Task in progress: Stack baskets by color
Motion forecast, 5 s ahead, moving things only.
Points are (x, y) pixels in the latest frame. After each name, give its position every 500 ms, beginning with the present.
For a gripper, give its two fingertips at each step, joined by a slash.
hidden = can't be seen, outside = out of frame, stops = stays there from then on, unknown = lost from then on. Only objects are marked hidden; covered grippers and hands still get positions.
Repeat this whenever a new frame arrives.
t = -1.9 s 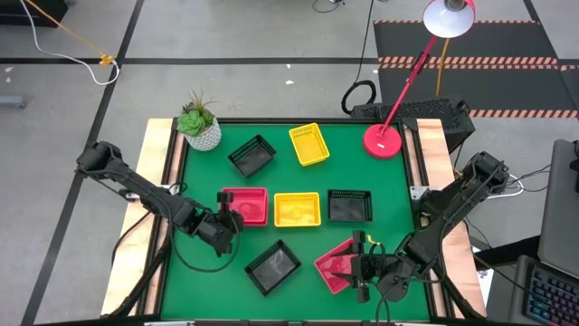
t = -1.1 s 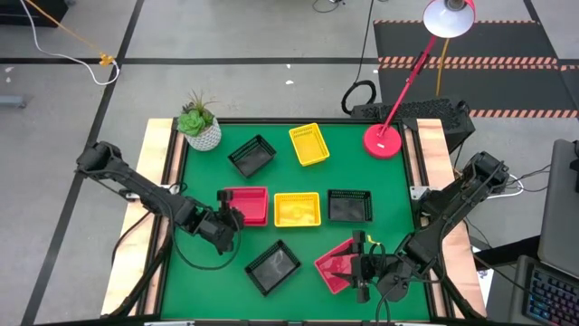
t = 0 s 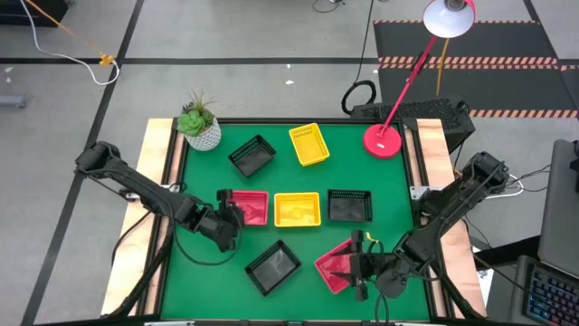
black plastic basket: (273, 267) (273, 267) (273, 267) (273, 267) (273, 267) (274, 266) (274, 265) (275, 265) (274, 265) (286, 254) (307, 236)
robot's left gripper: (244, 213)/(245, 225) (246, 206)/(246, 215) stops
robot's right gripper: (329, 271)/(329, 255) (310, 279)/(306, 263) (288, 281)/(284, 266) (282, 284)/(278, 273) (281, 286)/(277, 276) (279, 282)/(278, 279) (281, 281)/(279, 279) (284, 279)/(283, 277) (282, 279)/(282, 279) (293, 271)/(293, 271) (312, 257)/(312, 257)

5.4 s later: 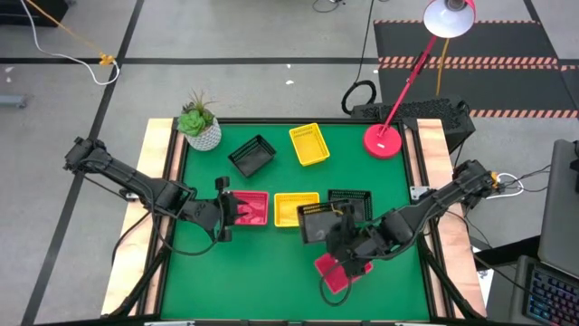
black plastic basket: (324, 222) (336, 213) (348, 204) (354, 199) (352, 200) stops
robot's right gripper: (329, 238)/(329, 238) (343, 226)/(343, 226) (352, 215)/(352, 215) (355, 212)/(355, 212) (352, 213)/(352, 213) (350, 214)/(350, 214) (349, 215)/(349, 214) (349, 213)/(349, 212) (349, 215)/(350, 211) (349, 218)/(350, 208) (342, 225)/(344, 214)

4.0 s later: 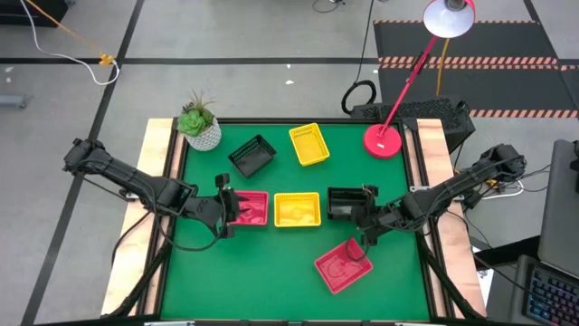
robot's left gripper: (249, 200)/(250, 208) (249, 200)/(250, 208) (252, 200)/(252, 208) (253, 191)/(255, 199) (254, 189)/(256, 197) (254, 189)/(256, 197) (254, 189)/(256, 197) (255, 190)/(257, 198) (256, 191)/(257, 199) (256, 191)/(258, 199) (262, 194)/(263, 202)
robot's right gripper: (349, 215)/(350, 211) (349, 218)/(350, 208) (342, 225)/(344, 214) (345, 242)/(346, 231) (347, 257)/(347, 246) (341, 247)/(342, 235) (347, 269)/(346, 258) (360, 283)/(358, 271) (367, 275)/(365, 264) (363, 271)/(363, 270) (356, 280)/(356, 280)

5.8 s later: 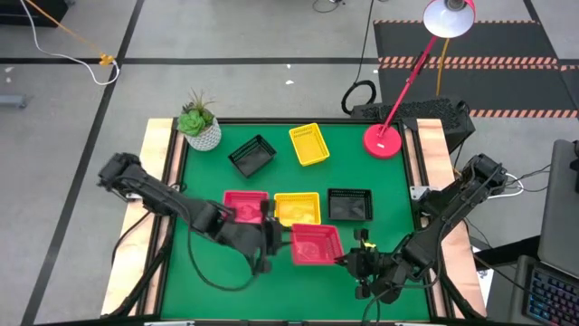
pink plastic basket: (317, 244) (312, 230) (313, 225) (314, 220) (314, 217) (303, 218) (286, 221) (272, 220) (262, 214) (249, 206) (244, 204)
robot's left gripper: (293, 232)/(292, 242) (312, 245)/(310, 263) (314, 238)/(313, 250) (311, 227)/(310, 236) (311, 229)/(311, 234) (304, 240)/(304, 240) (281, 238)/(281, 239) (267, 238)/(267, 238) (259, 231)/(259, 232) (245, 222)/(245, 224) (239, 218)/(239, 219)
robot's right gripper: (335, 261)/(335, 260) (328, 248)/(328, 247) (328, 242)/(328, 241) (328, 237)/(328, 236) (328, 235)/(328, 235) (325, 248)/(327, 239) (329, 260)/(330, 247) stops

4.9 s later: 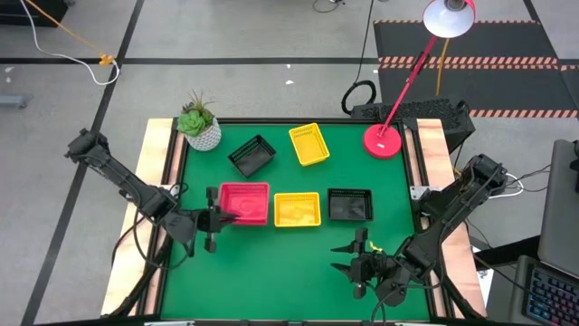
robot's left gripper: (240, 217)/(240, 219) (239, 218)/(239, 220) (238, 219)/(238, 220) (239, 218)/(239, 219) (240, 211)/(240, 221) (244, 206)/(245, 220) (242, 186)/(243, 194) (233, 166)/(234, 174) (233, 160)/(232, 168) (236, 161)/(234, 169) (239, 161)/(236, 167)

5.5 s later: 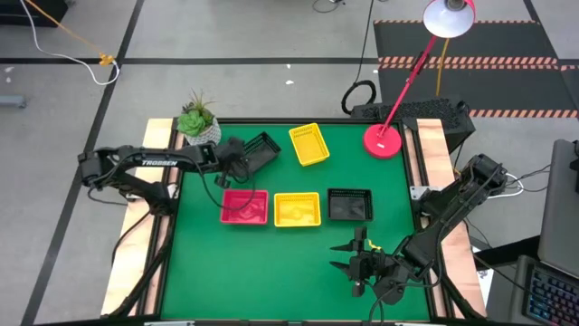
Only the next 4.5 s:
black plastic basket: (256, 153) (258, 151) (269, 159) (281, 171) (286, 177) (286, 182) (286, 183) (288, 185) (290, 187) (310, 198)
robot's left gripper: (242, 159)/(239, 165) (243, 162)/(243, 162) (252, 164)/(252, 164) (259, 182)/(259, 182) (264, 188)/(264, 189) (264, 191)/(264, 191) (263, 191)/(263, 192) (263, 191)/(263, 192) (264, 185)/(264, 189) (261, 169)/(264, 182)
robot's right gripper: (330, 261)/(330, 248) (330, 260)/(330, 248) (324, 253)/(325, 241) (302, 230)/(304, 217) (286, 217)/(287, 204) (290, 201)/(290, 189) (291, 200)/(289, 191) (293, 200)/(293, 197) (295, 200)/(295, 200) (316, 213)/(316, 212)

